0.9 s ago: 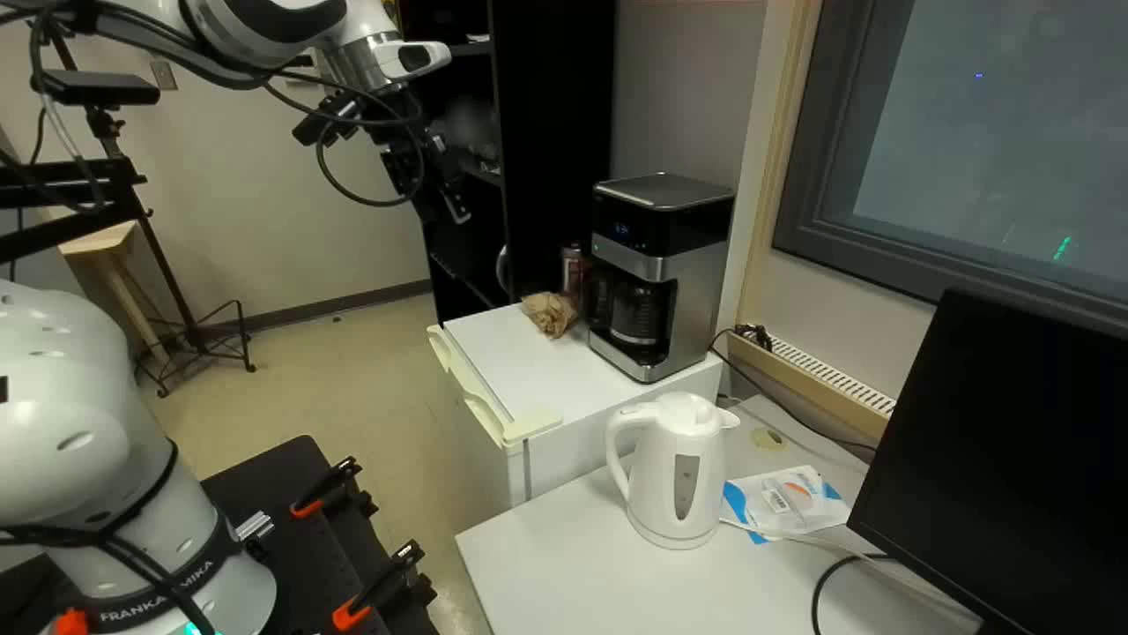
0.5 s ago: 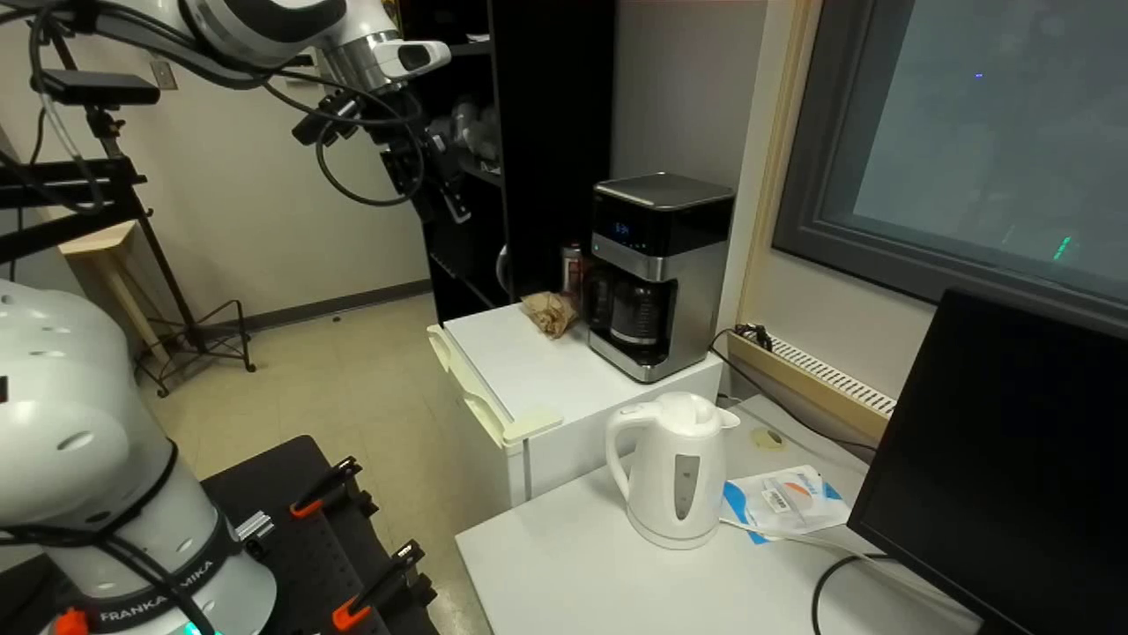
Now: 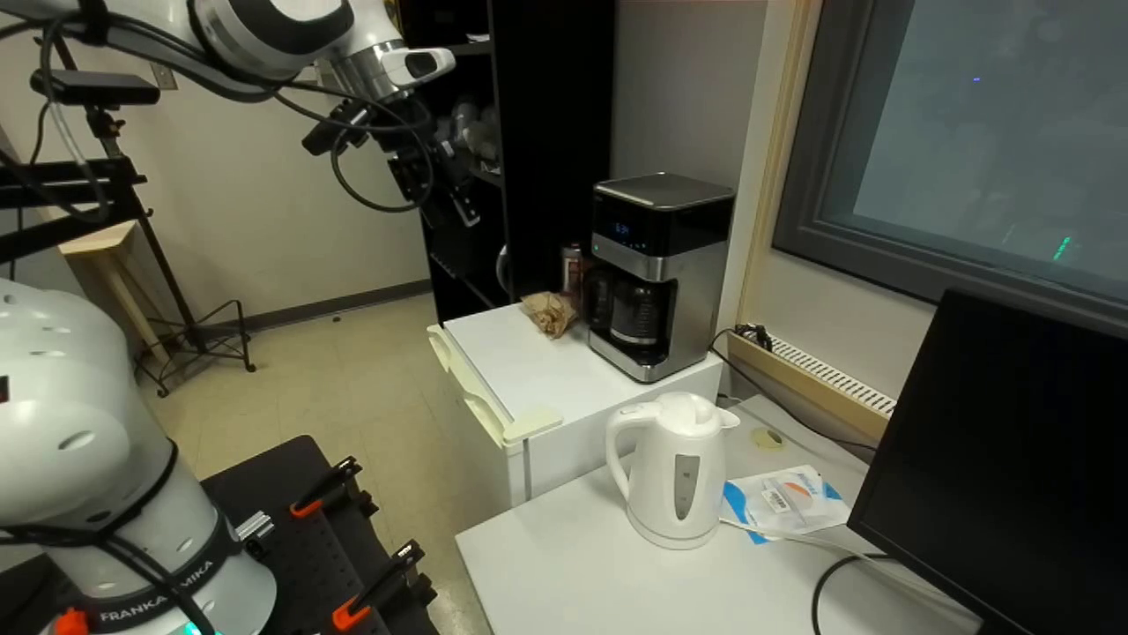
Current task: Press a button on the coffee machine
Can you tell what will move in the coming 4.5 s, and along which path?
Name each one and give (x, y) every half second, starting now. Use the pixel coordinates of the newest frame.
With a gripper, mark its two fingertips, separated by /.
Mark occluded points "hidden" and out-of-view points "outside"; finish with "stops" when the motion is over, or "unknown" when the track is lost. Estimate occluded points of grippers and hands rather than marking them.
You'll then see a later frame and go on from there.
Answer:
gripper: (475, 222)/(442, 225) (514, 232)/(479, 241) (553, 240)/(536, 246) (574, 250)/(574, 251) (599, 249)/(599, 249) (618, 259)/(618, 260) (635, 262)/(634, 262) (636, 265)/(635, 266) (627, 254)/(626, 254) (604, 243)/(603, 243)

